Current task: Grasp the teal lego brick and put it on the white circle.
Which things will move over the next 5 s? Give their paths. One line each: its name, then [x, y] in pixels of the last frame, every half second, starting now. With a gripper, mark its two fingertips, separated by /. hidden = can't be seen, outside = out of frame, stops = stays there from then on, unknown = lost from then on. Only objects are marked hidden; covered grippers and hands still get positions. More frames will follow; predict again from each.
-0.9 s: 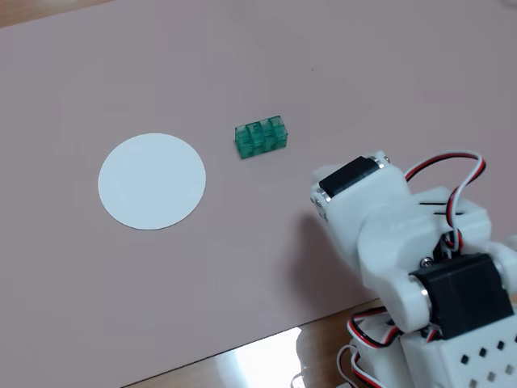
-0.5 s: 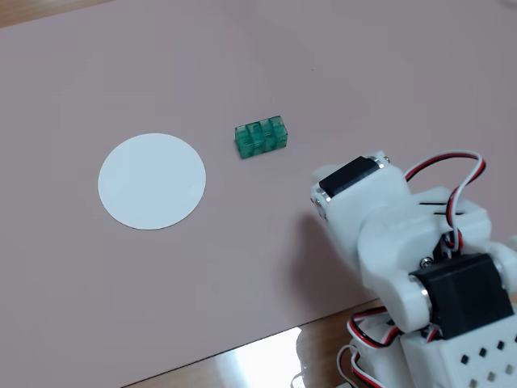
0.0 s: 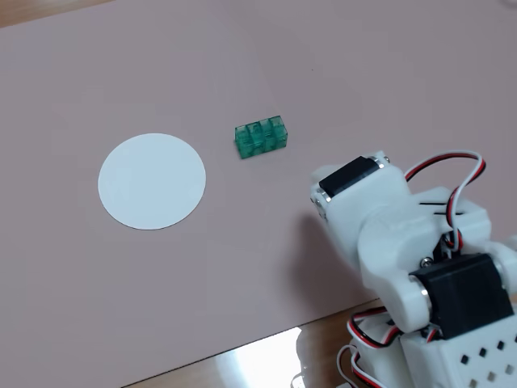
teal lego brick: [261, 137] [261, 137] [261, 137] [261, 137] [261, 137] [261, 137] [261, 137] [261, 135] [258, 108] [192, 107] [154, 151]
white robot gripper: [323, 186]/[317, 175] [323, 186]/[317, 175] [322, 186]/[317, 175] [325, 173]/[319, 162] [324, 125]/[317, 109] [314, 131]/[293, 89] [289, 162]/[266, 114] [274, 150]/[259, 123] [273, 123]/[258, 96] [210, 120]/[191, 95] [170, 161]/[150, 139]

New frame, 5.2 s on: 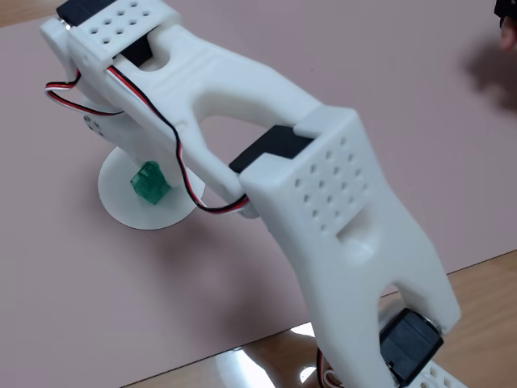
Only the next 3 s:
white robot gripper: [172, 185]/[152, 164] [204, 138]/[184, 115] [236, 90]/[216, 66] [321, 72]/[305, 46] [359, 97]/[352, 82] [332, 161]/[326, 148] [327, 186]/[322, 175]

